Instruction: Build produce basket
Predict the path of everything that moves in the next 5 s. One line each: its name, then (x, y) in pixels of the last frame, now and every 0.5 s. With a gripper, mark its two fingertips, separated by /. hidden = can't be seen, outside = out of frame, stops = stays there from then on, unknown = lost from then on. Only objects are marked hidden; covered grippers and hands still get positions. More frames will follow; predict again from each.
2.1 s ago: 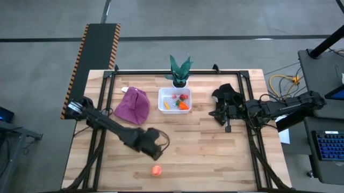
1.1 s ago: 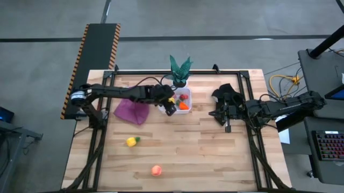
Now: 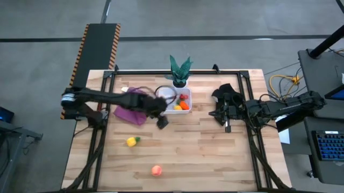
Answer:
yellow bell pepper: (132, 142) hidden hidden hidden hidden hidden hidden hidden hidden (167, 114) (168, 101)
robot's left gripper: (162, 112)/(167, 119) (135, 134)/(141, 142) (131, 137)/(136, 146) (129, 138)/(135, 146) (128, 139)/(133, 146) (130, 138)/(133, 147) (134, 138)/(133, 147) (134, 139)/(134, 145) (149, 134)/(150, 140) (168, 109)/(170, 115) (168, 99)/(170, 104)

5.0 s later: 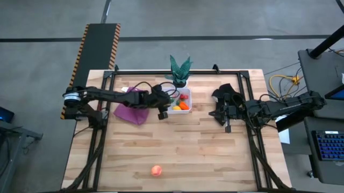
robot's left gripper: (168, 99)/(170, 104) (170, 100)/(171, 106) (170, 100)/(171, 106) (173, 104)/(174, 114) (161, 140)/(161, 151) (154, 163)/(153, 175) (154, 162)/(154, 176) (155, 161)/(158, 175) (155, 164)/(158, 177) (155, 162)/(157, 176) (155, 163)/(157, 173)

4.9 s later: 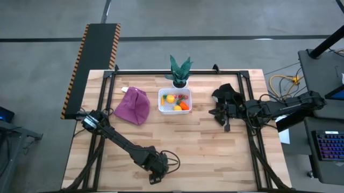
peach: hidden hidden hidden hidden (168, 117) (169, 102) (170, 102) (170, 105) stops
robot's left gripper: (155, 163)/(157, 173) (155, 165)/(156, 172) (155, 161)/(156, 169) (159, 144)/(159, 151) (168, 115)/(169, 123) (167, 97)/(168, 104) (168, 99)/(169, 105) (169, 98)/(170, 107) (191, 107)/(191, 113) (168, 107)/(168, 107) (135, 107)/(135, 107)

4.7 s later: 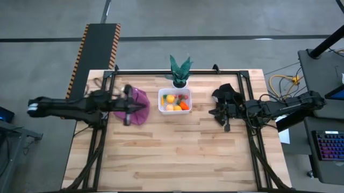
robot's left gripper: (148, 105)/(148, 105) (131, 106)/(131, 106) (135, 111)/(135, 111) (135, 111)/(135, 111) (136, 113)/(136, 113) stops
robot's right gripper: (208, 112)/(208, 112) (208, 112)/(208, 112) (209, 113)/(209, 112) (216, 108)/(216, 108) (218, 111)/(218, 111) stops

